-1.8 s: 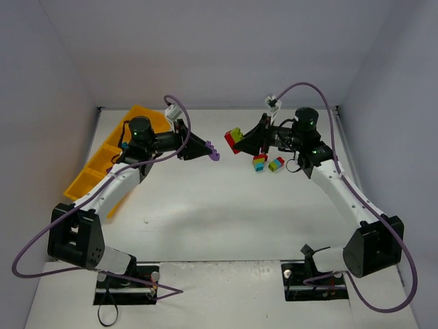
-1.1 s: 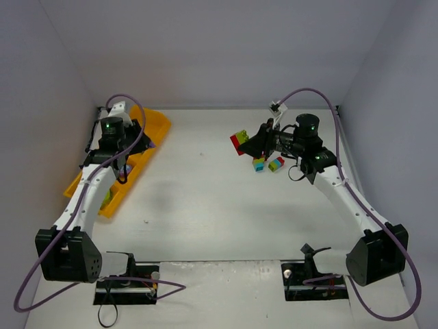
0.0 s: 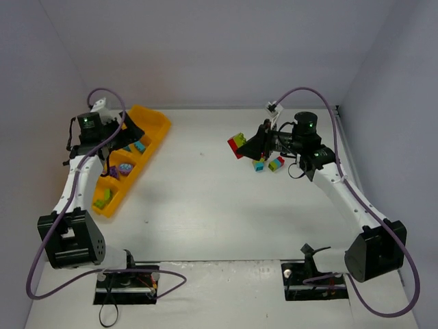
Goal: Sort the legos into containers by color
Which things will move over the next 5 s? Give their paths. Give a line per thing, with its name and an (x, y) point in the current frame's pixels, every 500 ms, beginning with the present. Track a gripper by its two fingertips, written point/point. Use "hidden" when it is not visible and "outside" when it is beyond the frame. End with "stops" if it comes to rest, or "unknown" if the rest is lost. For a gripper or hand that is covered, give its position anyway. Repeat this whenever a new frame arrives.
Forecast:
long red lego brick: (235, 148) (232, 151) (230, 153) (230, 154) (229, 154) (227, 155) (222, 156) (188, 141) hidden (146, 126) hidden
stepped lime green lego brick: (241, 143) (238, 146) (235, 148) (234, 149) (234, 149) (233, 150) (234, 151) (243, 145) (246, 151) (247, 152) (241, 153)
robot's left gripper: (127, 140)/(145, 132) (201, 127)/(209, 136) (219, 137)/(222, 148) (225, 143)/(227, 151) (226, 145)/(227, 149) (224, 148)/(225, 153) (220, 149)/(221, 153) (182, 137)/(186, 139) (144, 106)/(151, 106) (131, 113)/(151, 112) (156, 113)/(178, 107)
robot's right gripper: (237, 151)/(240, 147) (234, 154)/(235, 149) (232, 157)/(232, 152) (231, 158)/(232, 153) (230, 157)/(231, 152) (230, 155)/(232, 150) (231, 153)/(233, 149) (243, 145)/(246, 140) (244, 152)/(248, 148) (246, 153)/(250, 149) (237, 156)/(241, 152)

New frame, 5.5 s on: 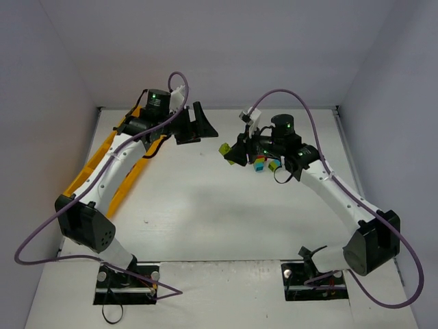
stepped lime green lego brick: (227, 154) (224, 152) (222, 152) (209, 157) (154, 159) (108, 188) (101, 193) (101, 197) stops
robot's left gripper: (201, 140)/(217, 135) (214, 142)/(227, 138) (222, 144)/(225, 143) (209, 150)/(213, 149) (145, 151)/(150, 149) (98, 180)/(102, 177) (84, 185)/(93, 178) (86, 181)/(102, 169) (122, 163)/(141, 155) (131, 168)/(150, 161) (136, 169)/(154, 164)
robot's right gripper: (225, 156)/(230, 150) (222, 154)/(227, 149) (222, 153)/(226, 148) (218, 158)/(228, 146) (218, 155)/(231, 143) (223, 162)/(239, 154) (246, 152)/(264, 151) (257, 152)/(272, 155) (250, 158)/(267, 160) (248, 164)/(263, 165) (253, 168)/(260, 167)

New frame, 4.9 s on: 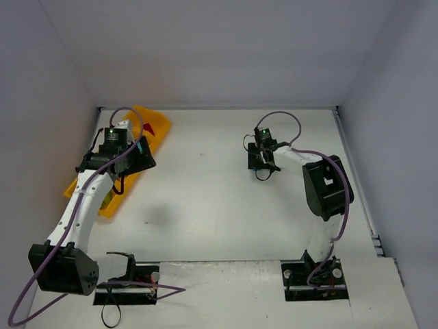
lime green lego brick: hidden hidden hidden (218, 162) (218, 162) (218, 162) (215, 163) (216, 164) (217, 164) (220, 164) (226, 164)
small blue lego brick: (259, 167) hidden hidden hidden hidden (222, 167) (219, 167) (219, 168) (220, 168) (224, 169) (230, 170)
robot's left gripper: (135, 169)/(153, 163) (147, 165)/(164, 160) (179, 149)/(193, 146) (205, 149)/(219, 146) (213, 155)/(219, 154) (215, 152)/(219, 152) (210, 152)/(213, 157) (213, 151)/(215, 158) (215, 152)/(216, 159) (215, 152)/(216, 160) (205, 152)/(207, 159)
robot's right gripper: (251, 168)/(261, 167) (244, 172)/(250, 170) (223, 159)/(228, 153) (217, 170)/(220, 163) (217, 171)/(221, 163) (217, 174)/(224, 160) (221, 173)/(228, 155) (220, 168)/(224, 149) (216, 169)/(218, 154) (217, 166)/(217, 159) (230, 173)/(232, 167)

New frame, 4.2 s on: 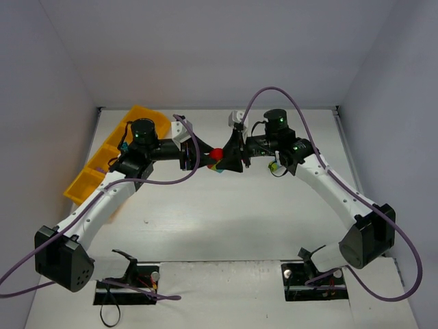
rounded red lego brick: (214, 157) hidden hidden (128, 157) (132, 134) (144, 123) (144, 122) hidden hidden hidden (141, 121)
lime green lego brick: (217, 164) (223, 164) (229, 164) (234, 164) (236, 165) (236, 169) (236, 168) (230, 160) (223, 161) (220, 159) (220, 159)
small blue lego brick: (220, 168) (226, 169) (232, 171) (237, 171) (238, 171) (238, 175) (237, 174) (233, 168) (227, 168) (224, 167) (224, 167)
robot's left gripper: (215, 151)/(216, 159) (212, 155)/(214, 162) (181, 139)/(186, 144) (113, 155)/(121, 152) (125, 124)/(132, 122) (138, 112)/(145, 109) (138, 113)/(155, 109) (187, 126)/(200, 133) (203, 145)/(209, 157) (210, 155)/(215, 168) (214, 154)/(219, 164)
robot's right gripper: (216, 166)/(217, 157) (226, 169)/(227, 162) (232, 171)/(234, 165) (234, 167)/(238, 161) (235, 167)/(239, 163) (235, 171)/(239, 167) (234, 170)/(238, 165) (230, 164)/(232, 158) (224, 166)/(224, 159) (220, 163)/(220, 157) (220, 164)/(219, 158)

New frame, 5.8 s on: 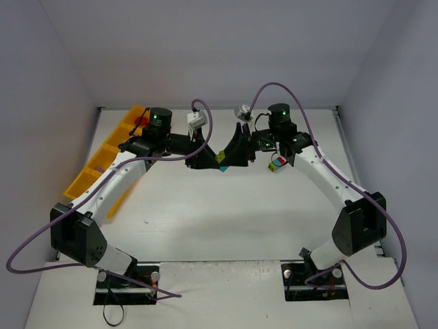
lime green lego brick: (220, 159) (220, 158) (220, 156) (219, 155) hidden hidden hidden (92, 197) hidden (86, 196) (86, 196)
small blue lego brick: (224, 167) (224, 165) (224, 163) (225, 162) (231, 163) (233, 166) (227, 170) (225, 172) (223, 174) (225, 170) (226, 168)
robot's left gripper: (219, 160)/(220, 165) (218, 158)/(220, 163) (218, 157)/(219, 162) (217, 155)/(219, 160) (188, 148)/(193, 151) (114, 169)/(120, 165) (87, 191)/(92, 185) (85, 188)/(98, 172) (150, 140)/(169, 135) (209, 158)/(225, 155) (218, 164)/(232, 161)
robot's right gripper: (220, 163)/(219, 158) (221, 167)/(220, 152) (223, 165)/(224, 157) (225, 166)/(225, 160) (233, 171)/(236, 165) (230, 171)/(234, 166) (226, 174)/(230, 169) (223, 176)/(226, 171) (221, 180)/(222, 173) (223, 174)/(225, 166) (225, 172)/(227, 164)

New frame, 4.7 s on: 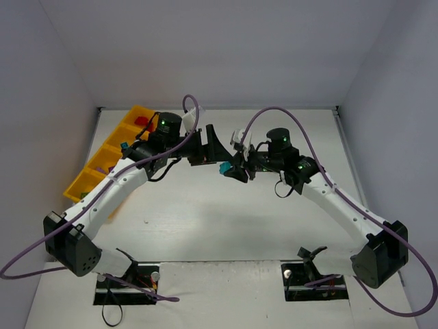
small blue lego brick: (226, 168) (227, 168) (218, 164) (167, 147) (152, 148) (136, 149) hidden hidden hidden hidden hidden
red, blue and green lego stack: hidden hidden hidden (276, 164) (276, 164) (276, 164) (276, 164) (277, 165) (275, 164) (245, 154) (233, 151)
robot's left gripper: (216, 160)/(232, 157) (222, 165)/(231, 163) (225, 162)/(230, 161) (150, 140)/(156, 137) (126, 135)/(132, 132) (116, 136)/(134, 129) (143, 136)/(162, 131) (154, 154)/(174, 150) (156, 158)/(175, 154) (171, 155)/(188, 152) (204, 148)/(218, 146)
robot's right gripper: (224, 173)/(227, 165) (225, 172)/(228, 164) (224, 178)/(233, 155) (241, 162)/(263, 153) (258, 157)/(281, 158) (266, 158)/(288, 166) (269, 158)/(288, 168) (271, 162)/(283, 171) (275, 165)/(281, 169) (240, 158)/(247, 156) (229, 158)/(233, 151)

